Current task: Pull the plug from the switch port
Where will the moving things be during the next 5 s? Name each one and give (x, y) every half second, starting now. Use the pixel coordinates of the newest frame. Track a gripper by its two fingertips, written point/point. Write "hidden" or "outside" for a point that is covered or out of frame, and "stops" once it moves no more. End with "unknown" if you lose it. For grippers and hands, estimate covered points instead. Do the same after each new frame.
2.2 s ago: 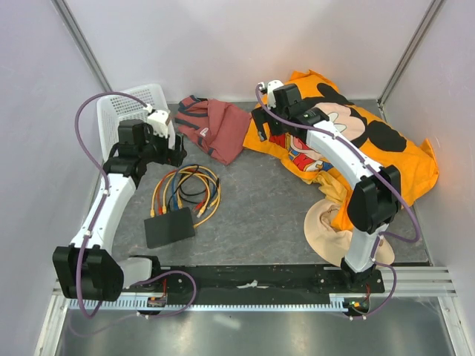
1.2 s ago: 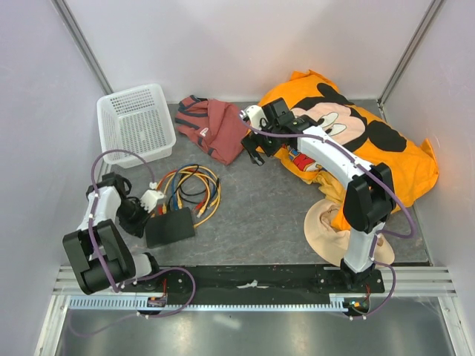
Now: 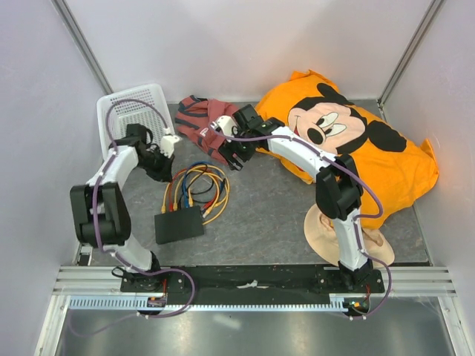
black network switch: (179, 225) (181, 224) (193, 222) (207, 218) (207, 218) (204, 222) (208, 211) (212, 203) (212, 202) (218, 200) (226, 197)
yellow ethernet cable: (191, 189) (193, 189) (201, 188) (215, 184) (215, 184) (216, 184) (240, 205) (254, 217) (255, 216) (257, 216) (261, 217)
yellow ethernet cable: (206, 197) (207, 196) (215, 193) (228, 189) (228, 189) (228, 191) (240, 218) (247, 233) stops
red ethernet cable: (194, 189) (195, 189) (203, 187) (217, 183) (217, 183) (217, 184) (242, 207) (256, 220) (257, 220) (260, 220) (264, 220)
blue ethernet cable: (202, 185) (203, 185) (209, 183) (217, 179) (217, 179) (218, 181) (243, 207) (259, 221) (259, 221) (262, 223) (265, 225)
black ethernet cable: (203, 185) (204, 184) (211, 182) (223, 180) (223, 180) (224, 182) (247, 208) (260, 223) (260, 223) (264, 223) (268, 225)
robot's left gripper: (171, 180)/(171, 180) (152, 225)/(152, 225) (170, 220)/(170, 220) (192, 164)/(192, 164) (170, 201)/(170, 201) (177, 214)/(177, 214) (200, 191)/(200, 191) (196, 165)/(196, 165) (193, 201)/(194, 200) (209, 190)/(210, 190) (208, 176)/(209, 177)
robot's right gripper: (231, 168)/(241, 154) (215, 189)/(216, 184) (223, 187)/(226, 181) (248, 191)/(251, 184) (234, 208)/(235, 206) (230, 224)/(230, 221) (223, 239)/(224, 234) (215, 215)/(216, 208) (236, 171)/(240, 165) (246, 168)/(251, 161) (252, 177)/(257, 170)

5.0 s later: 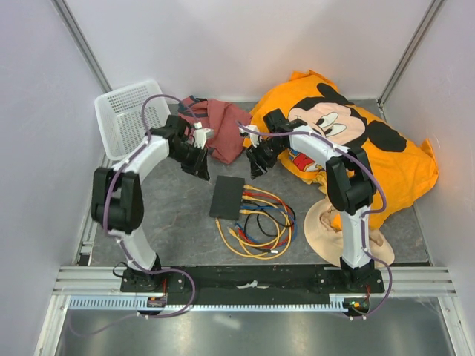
black network switch: (227, 197) (227, 197) (227, 197) (230, 192) (231, 187) stops
yellow ethernet cable: (249, 234) (249, 234) (249, 234) (248, 231) (246, 227) stops
robot's left gripper: (208, 179)/(209, 179) (216, 206)/(216, 206) (216, 210)/(216, 210) (216, 215)/(216, 215) (208, 196)/(208, 196) (225, 181)/(225, 181) (229, 189)/(229, 189) stops

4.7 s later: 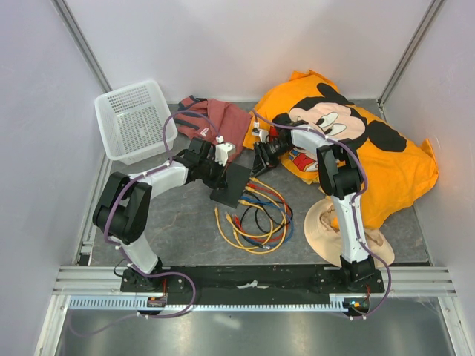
black network switch: (231, 185) (231, 185) (231, 185) (231, 185) (231, 185) (231, 185) (231, 185) (231, 185) (231, 185) (234, 187) (239, 194)
yellow ethernet cable: (257, 208) (257, 208) (257, 208) (257, 208) (257, 208) (257, 208) (257, 208) (257, 208) (257, 208) (257, 215) (258, 225)
yellow ethernet cable: (245, 225) (245, 225) (245, 225) (245, 225) (245, 225) (245, 225) (245, 225) (245, 225) (245, 225) (244, 230) (243, 236)
red ethernet cable: (260, 213) (260, 213) (260, 213) (260, 213) (260, 213) (260, 213) (260, 213) (260, 213) (260, 213) (260, 219) (260, 228)
blue ethernet cable: (266, 221) (266, 221) (266, 221) (266, 221) (266, 221) (266, 221) (266, 221) (266, 221) (266, 221) (265, 227) (263, 237)
black ethernet cable: (266, 219) (266, 219) (266, 219) (266, 219) (266, 219) (266, 219) (266, 219) (266, 219) (266, 219) (265, 225) (265, 232)
robot's right gripper: (251, 177)/(255, 177) (252, 179)/(254, 179) (252, 179)/(254, 179) (253, 180)/(254, 180) (254, 180)/(254, 180) (255, 180)/(255, 180) (254, 181)/(255, 181) (254, 181)/(256, 181) (255, 181)/(256, 181) (259, 187)/(260, 186) (263, 199)/(268, 198)

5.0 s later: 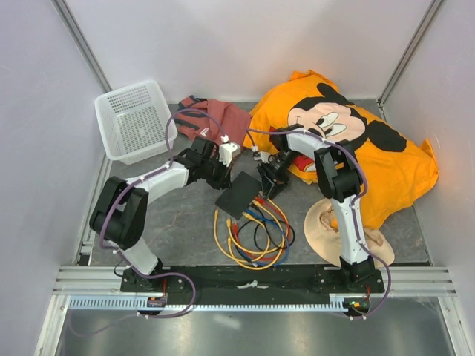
yellow ethernet cable: (258, 225) (258, 228) (258, 228) (258, 228) (258, 228) (259, 228) (260, 228) (260, 227) (262, 221) (262, 206) (260, 189)
robot's left gripper: (231, 186)/(231, 186) (231, 209)/(231, 209) (233, 206)/(233, 206) (235, 202)/(235, 202) (236, 199)/(236, 199) (235, 198)/(235, 198) (235, 196)/(235, 196) (235, 196)/(235, 196) (235, 196)/(235, 196) (233, 196)/(233, 196) (219, 179)/(219, 179)
robot's right gripper: (264, 200)/(269, 200) (266, 203)/(272, 205) (264, 197)/(271, 200) (264, 197)/(269, 198) (266, 198)/(267, 198) (272, 199)/(273, 199) (276, 199)/(285, 195) (277, 200)/(284, 195) (278, 201)/(282, 197) (280, 162)/(281, 161) (238, 121)/(238, 121)

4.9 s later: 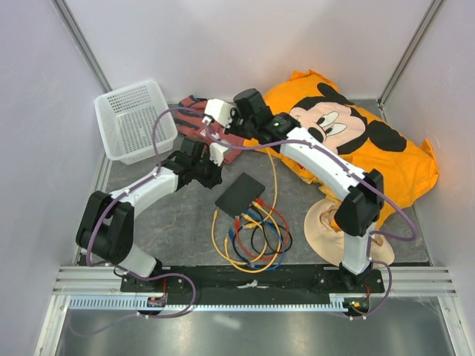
black network switch: (240, 195) (234, 191) (226, 188) (226, 188) (226, 188) (226, 188) (226, 188) (229, 185) (227, 183) (222, 185) (220, 186)
yellow ethernet cable: (260, 190) (253, 183) (233, 189) (231, 188) (231, 188) (232, 188) (232, 189) (236, 190) (228, 180) (209, 172) (182, 189)
yellow ethernet cable: (243, 238) (243, 232) (242, 228) (242, 228) (242, 228) (242, 228) (244, 226) (255, 213) (260, 204) (258, 202) (257, 201)
red ethernet cable: (261, 229) (261, 220) (260, 214) (260, 214) (260, 214) (260, 214) (261, 211) (268, 196) (266, 183) (262, 183) (260, 182)
blue ethernet cable: (258, 240) (257, 231) (256, 225) (256, 225) (256, 225) (256, 225) (258, 223) (269, 209) (272, 198) (269, 195) (268, 194)
black ethernet cable: (263, 234) (266, 224) (265, 217) (265, 217) (265, 217) (265, 217) (266, 214) (273, 199) (271, 183) (268, 179) (266, 178)
robot's left gripper: (221, 181)/(221, 181) (194, 172)/(195, 172) (182, 182)/(183, 182) (193, 151)/(203, 158) (242, 156)/(243, 169) (256, 165)/(254, 177) (255, 173)/(254, 174) (250, 164)/(250, 164) (226, 166)/(226, 166) (194, 155)/(194, 155) (142, 178)/(142, 178)
robot's right gripper: (240, 123)/(241, 122) (200, 107)/(200, 106) (179, 154)/(180, 143) (240, 154)/(253, 143) (295, 147)/(313, 148) (306, 151)/(323, 154) (307, 152)/(324, 156) (308, 147)/(324, 152) (287, 159)/(302, 157) (282, 154)/(297, 150) (270, 161)/(285, 154)

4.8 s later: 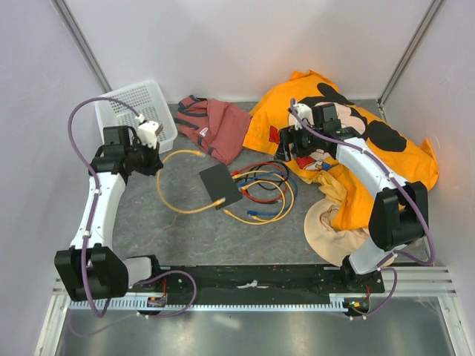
black network switch: (220, 186) (220, 186) (220, 186) (220, 186) (220, 186) (223, 188) (227, 191) (230, 194) (236, 201) stops
yellow ethernet cable: (191, 182) (163, 203) (156, 208) stops
yellow ethernet cable: (257, 201) (257, 201) (257, 201) (257, 201) (257, 201) (259, 203) (262, 206) (264, 208) (271, 215) stops
red ethernet cable: (260, 182) (260, 182) (260, 182) (260, 182) (260, 182) (262, 184) (266, 187) (269, 189) (275, 195) stops
blue ethernet cable: (268, 194) (268, 194) (268, 194) (268, 194) (268, 194) (270, 196) (273, 198) (275, 200) (282, 204) stops
black ethernet cable: (266, 178) (266, 178) (266, 178) (266, 178) (266, 178) (269, 180) (272, 183) (275, 185) (279, 191) stops
robot's left gripper: (162, 164)/(162, 164) (126, 188)/(134, 190) (181, 176)/(190, 184) (208, 197)/(208, 197) (215, 213)/(215, 213) (217, 206)/(217, 206) (222, 214)/(222, 214) (228, 218)/(228, 218) (208, 198)/(208, 198) (213, 193)/(213, 193) (250, 226)/(250, 226)
robot's right gripper: (275, 157)/(291, 151) (266, 161)/(281, 154) (249, 150)/(263, 143) (225, 156)/(236, 149) (204, 169)/(213, 164) (206, 170)/(216, 163) (214, 177)/(226, 169) (213, 178)/(226, 169) (216, 188)/(230, 179) (218, 175)/(233, 163) (273, 144)/(292, 137)

